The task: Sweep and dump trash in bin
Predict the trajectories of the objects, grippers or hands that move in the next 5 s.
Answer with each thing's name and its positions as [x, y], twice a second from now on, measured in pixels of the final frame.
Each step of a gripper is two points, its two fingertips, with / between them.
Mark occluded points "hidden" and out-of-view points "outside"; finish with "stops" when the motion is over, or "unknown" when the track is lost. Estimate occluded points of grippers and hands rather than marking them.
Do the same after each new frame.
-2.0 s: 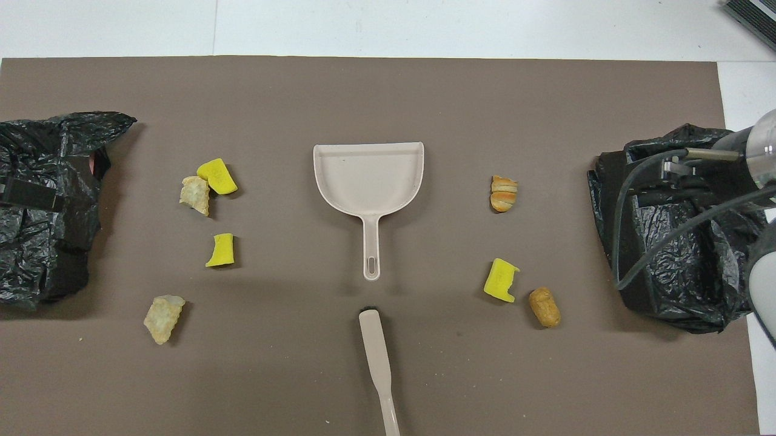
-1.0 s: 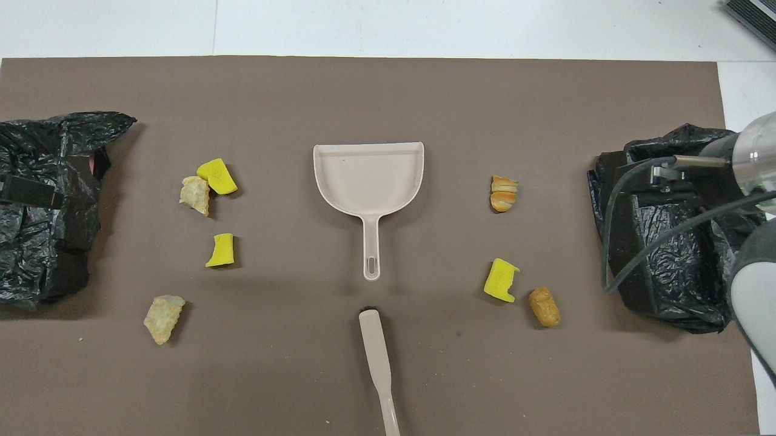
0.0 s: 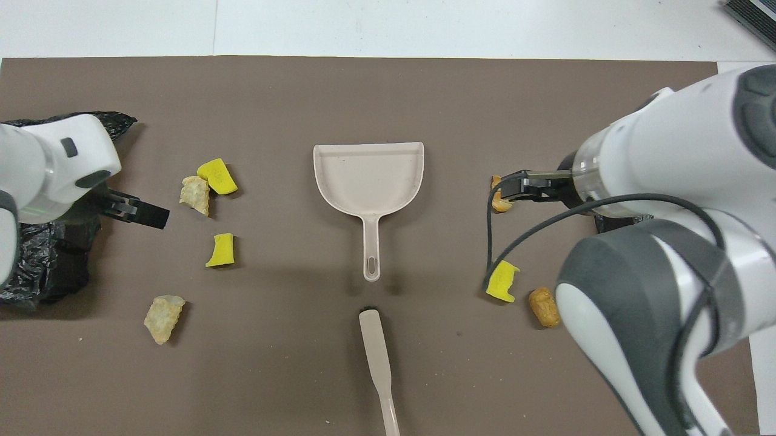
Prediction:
beige dustpan: [369, 187] [369, 187] [369, 187] [369, 187] [368, 187] [365, 186] [352, 179] [361, 180] [375, 200] [376, 213] [374, 219]
robot's left gripper: [202, 236]/[152, 219] [268, 279]/[226, 258] [283, 323]/[244, 298] [306, 370]/[268, 341] [348, 410]/[306, 385] [375, 413]/[327, 402] [409, 406]/[362, 398] [408, 405]/[368, 399] [411, 414]/[374, 412] [404, 416]/[375, 414] [388, 421]/[375, 421]
robot's right gripper: [518, 194]/[462, 191] [433, 215]/[384, 214] [405, 221]/[360, 222] [398, 221]/[360, 222] [387, 225]/[363, 227] [380, 228]/[365, 230] [390, 211]/[378, 219] [414, 190]/[407, 203] [426, 205]/[421, 219] [421, 207]/[419, 222] [418, 213]/[417, 228]

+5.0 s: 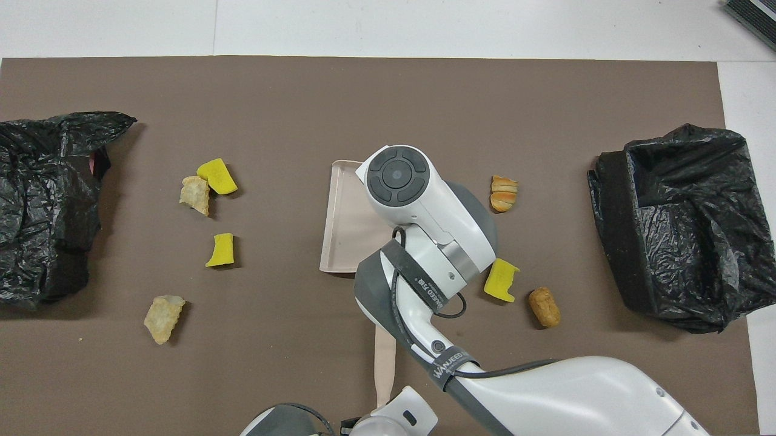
beige hand brush: [384, 377] [345, 373] [293, 344] [229, 338] [164, 360] [159, 351] [200, 304] [236, 272] [297, 274] [323, 273] [256, 244]
yellow sponge piece: [222, 251] [222, 251] [222, 251] [222, 251] [222, 251] [222, 251] [242, 230] [277, 203] [308, 203] [329, 217] [331, 224]
ridged bread piece: [164, 317] [164, 317] [164, 317] [164, 317] [166, 317] [176, 304] [209, 261] [253, 230] [326, 228] [366, 232] [369, 233]
robot's left gripper: [385, 423]/[371, 422] [335, 407]/[320, 410] [262, 338]/[248, 343] [208, 332]/[194, 339] [169, 367]/[154, 377] [178, 380]/[164, 390] [221, 324]/[209, 331] [259, 296]/[245, 299] [308, 304]/[295, 304] [349, 312]/[336, 312] [269, 275]/[255, 276]

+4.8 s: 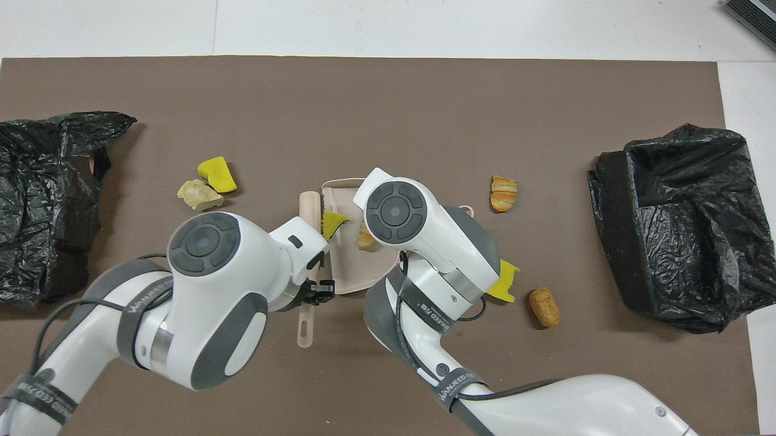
beige dustpan: [372, 233] [372, 233] [372, 233] [372, 233] [373, 232] [375, 230] [382, 224] [429, 175] [557, 171] [671, 174] [721, 206]
beige hand brush: [308, 263] [200, 223] [156, 203] [216, 222] [291, 252] [316, 264] [275, 249] [261, 268] [309, 311] [348, 346] [346, 348]
yellow sponge piece: [217, 173] [217, 173] [217, 173] [270, 182] [331, 201] [364, 213] [368, 202] [422, 150] [548, 145] [661, 148] [707, 179]
yellow sponge piece: [332, 224] [329, 224] [329, 224] [329, 224] [355, 238] [385, 253] [387, 245] [430, 203] [564, 201] [682, 206] [728, 234]
pale bread chunk: [199, 195] [199, 195] [199, 195] [260, 206] [329, 228] [366, 248] [370, 246] [411, 200] [539, 197] [652, 201] [698, 230]
ridged bread piece: [369, 233] [369, 233] [369, 233] [369, 233] [369, 233] hidden [397, 220] [442, 175] [570, 171] [683, 173] [732, 204]
robot's left gripper: [316, 296]/[302, 297] [209, 257]/[194, 258] [147, 234]/[132, 233] [211, 249]/[198, 246] [288, 290]/[276, 286] [331, 303]/[318, 301] [271, 279]/[258, 280] [270, 299]/[257, 301] [321, 346]/[307, 347] [359, 381]/[346, 383] [368, 371]/[336, 379]
robot's right gripper: [421, 213]/[423, 228] [420, 213]/[423, 228] [420, 213]/[423, 228] [421, 213]/[423, 228] [422, 212]/[424, 227] [422, 212]/[425, 227] [432, 204]/[434, 219] [491, 168]/[489, 185] [623, 148]/[621, 165] [758, 173]/[756, 191] outside

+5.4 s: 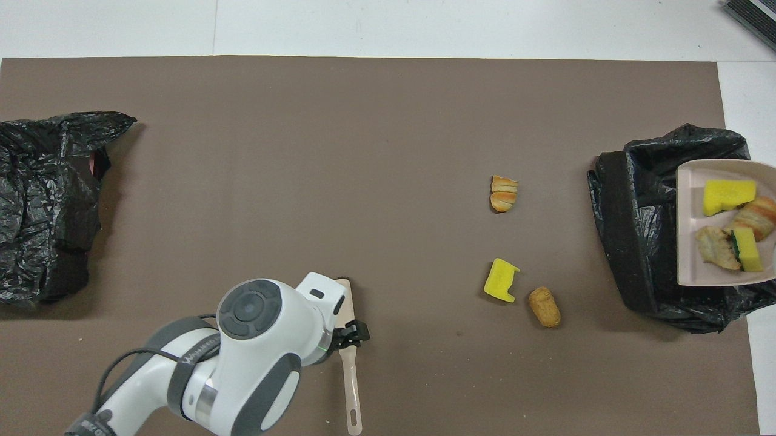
beige dustpan: [743, 223] [754, 234] [764, 237] [704, 185] [538, 137] [430, 140] [363, 166] [346, 180] [342, 185] stops
yellow sponge piece: [727, 195] [655, 185] [660, 183] [660, 183] hidden [660, 183] stops
yellow sponge piece: [746, 249] [686, 253] [683, 246] hidden hidden [683, 246] stops
pale bread chunk: [718, 247] [673, 214] [660, 212] [660, 212] hidden [660, 212] stops
ridged bread piece: [755, 219] [662, 268] stops
robot's left gripper: [334, 313]/[291, 334] [254, 252]/[207, 269] [168, 210]/[115, 218] [108, 197]/[46, 204] [85, 193]/[15, 199] [83, 196]/[14, 199] [82, 203]/[13, 206] [89, 208]/[22, 210] stops
robot's right gripper: outside outside outside [762, 165]/[756, 184] [592, 167]/[578, 179] [453, 185]/[438, 189] [367, 214]/[353, 215] [349, 226]/[335, 227] [352, 222]/[328, 222] [363, 243]/[313, 245] [366, 311]/[314, 315]

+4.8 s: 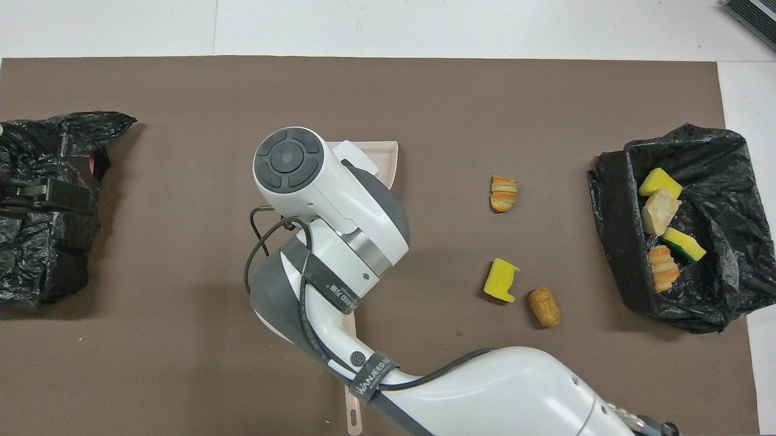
beige hand brush: [346, 348] hidden [346, 348] [346, 348] [357, 351] [424, 341] [492, 334] [550, 333] [550, 353] [521, 327] [494, 302]
yellow sponge piece: [501, 280] [501, 280] [501, 280] [501, 280] [501, 280] [501, 280] [501, 280] [501, 280] [500, 279] [478, 271] [457, 263]
brown nugget: [544, 308] [544, 308] [544, 308] [544, 308] [544, 308] [544, 308] [544, 308] [544, 308] [541, 307] [510, 284] [480, 261]
robot's left gripper: [86, 208]/[18, 211] [86, 208]/[18, 211] [86, 208]/[18, 211] [86, 208]/[18, 211] [87, 208]/[19, 211] [164, 204]/[102, 198] [272, 201]/[218, 195] [344, 212]/[297, 208] [366, 247]/[321, 241] [351, 246]/[333, 243] [316, 243]/[300, 237]
robot's right gripper: [364, 281]/[312, 283] [365, 355]/[317, 361] [382, 390]/[336, 395] [364, 392]/[336, 394] [371, 399]/[357, 400] [464, 386]/[449, 385] [542, 376]/[528, 372] [571, 395]/[557, 391] [554, 396]/[540, 393] [508, 359]/[495, 355] [490, 347]/[477, 342]

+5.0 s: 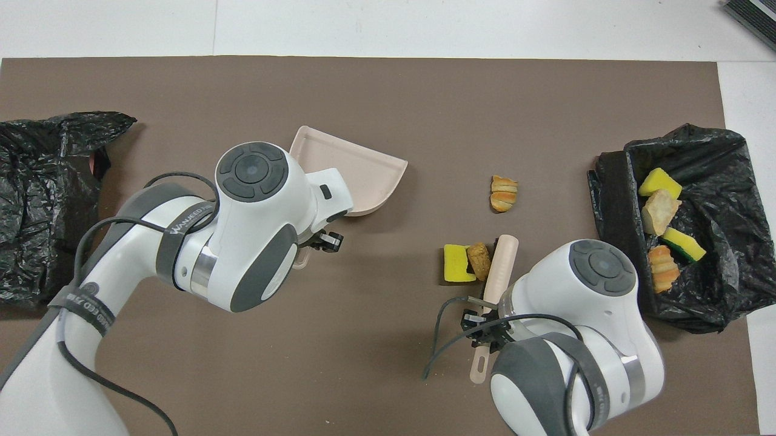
beige dustpan: [341, 182] [356, 213] [364, 234] [374, 252] [380, 261] [381, 255] [375, 238] [373, 225] [373, 225] [372, 228] [366, 231]
beige hand brush: [493, 303] [498, 296] [510, 289] [511, 292] [467, 300] [456, 291] [500, 249] [545, 181] [508, 202] [478, 214] [458, 231]
yellow sponge piece: [457, 263] [456, 263] [456, 263] [454, 263] [401, 256] [369, 245] [364, 229] [360, 218] [359, 219] [356, 222] [353, 213]
brown nugget: [480, 262] [479, 259] [480, 259] [478, 260] [429, 269] [394, 269] [401, 248] [398, 237] [399, 236] [395, 239] [355, 240]
small striped croissant: [503, 194] [503, 194] [503, 194] [503, 194] [503, 194] [503, 194] [503, 194] [503, 194] [486, 205] [455, 222] [381, 261]
robot's left gripper: [318, 241]/[302, 236] [301, 264]/[292, 251] [290, 256]/[286, 240] [307, 271]/[305, 255] [309, 280]/[306, 263] [313, 274]/[311, 258] [303, 262]/[299, 246] [303, 256]/[298, 240] [307, 263]/[300, 249] [304, 270]/[298, 256] [296, 263]/[291, 248]
robot's right gripper: [490, 346]/[477, 341] [505, 344]/[491, 343] [520, 339]/[506, 340] [539, 333]/[526, 335] [480, 347]/[468, 350] [469, 344]/[456, 347] [527, 289]/[513, 292] [571, 216]/[558, 219] [521, 237]/[510, 241] [438, 282]/[426, 285] [475, 280]/[461, 282]

